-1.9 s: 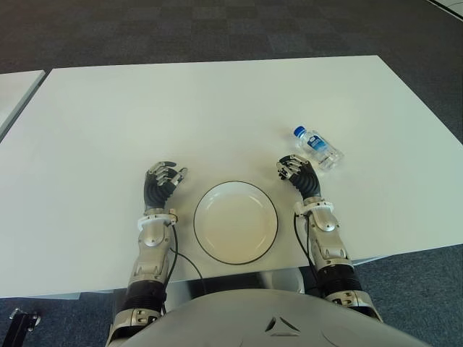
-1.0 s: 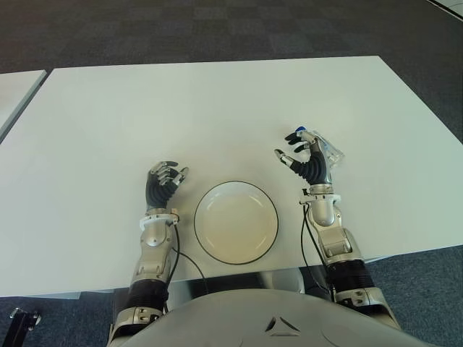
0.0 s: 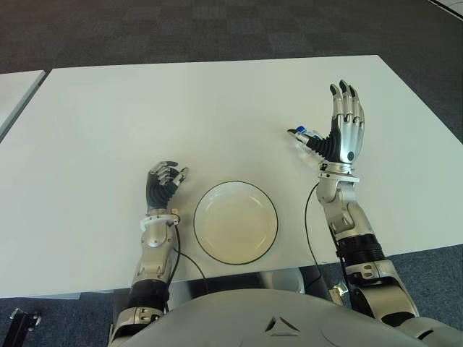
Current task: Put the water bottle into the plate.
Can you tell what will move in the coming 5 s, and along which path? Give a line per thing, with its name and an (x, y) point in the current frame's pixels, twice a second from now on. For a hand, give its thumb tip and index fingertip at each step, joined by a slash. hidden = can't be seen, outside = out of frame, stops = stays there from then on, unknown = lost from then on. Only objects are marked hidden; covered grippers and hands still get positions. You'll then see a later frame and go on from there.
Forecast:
clear water bottle with blue cap: (319, 148) (319, 148) (319, 148) (319, 148) (318, 146) (318, 145) (318, 145) (318, 145) (315, 144) (312, 143) (310, 142)
right robot hand: (287, 131)/(331, 85) (294, 118)/(340, 87) (292, 127)/(328, 108) (289, 139)/(321, 122) (289, 143)/(319, 124) (290, 145)/(319, 124) (292, 146)/(318, 127) (295, 148)/(320, 130) (293, 147)/(318, 130) (290, 145)/(315, 130) (287, 143)/(313, 130)

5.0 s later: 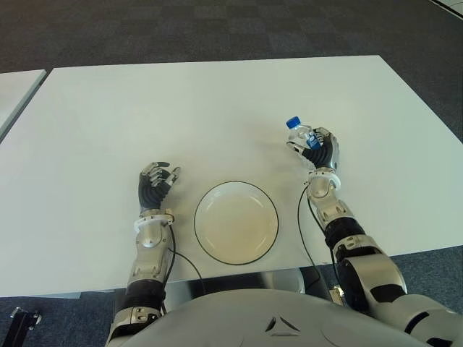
clear water bottle with blue cap: (310, 142) (299, 145) (288, 148) (276, 156) (257, 181) (240, 204) (237, 215) (238, 217) (238, 219) (239, 224) (234, 221)
right robot hand: (287, 143)/(313, 130) (275, 152)/(300, 130) (264, 162)/(288, 131) (252, 176)/(272, 136) (240, 206)/(246, 161) (236, 230)/(227, 186) (237, 241)/(223, 198) (239, 244)/(221, 200) (241, 247)/(218, 202) (239, 250)/(211, 197) (232, 246)/(206, 192)

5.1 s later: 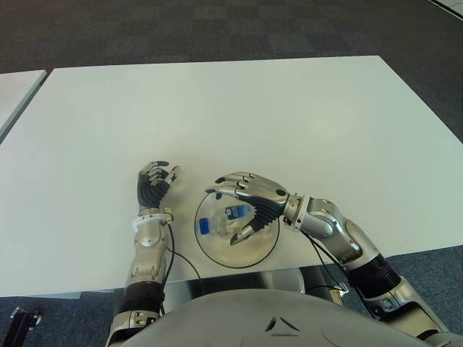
clear water bottle with blue cap: (233, 220) (233, 209) stops
right robot hand: (231, 244)/(205, 191) (228, 241)/(204, 183) (229, 231)/(210, 168) (239, 212)/(232, 146) (257, 187)/(267, 122) (270, 163)/(300, 110) (271, 164)/(299, 117) (271, 165)/(290, 139) (273, 163)/(286, 149) (273, 163)/(284, 154) (273, 163)/(283, 157)
human hand: outside outside outside outside outside (403, 315)/(407, 329) (397, 305)/(399, 321) (383, 308)/(386, 320) (378, 309)/(381, 320) (381, 308)/(382, 320) (393, 312)/(393, 324)

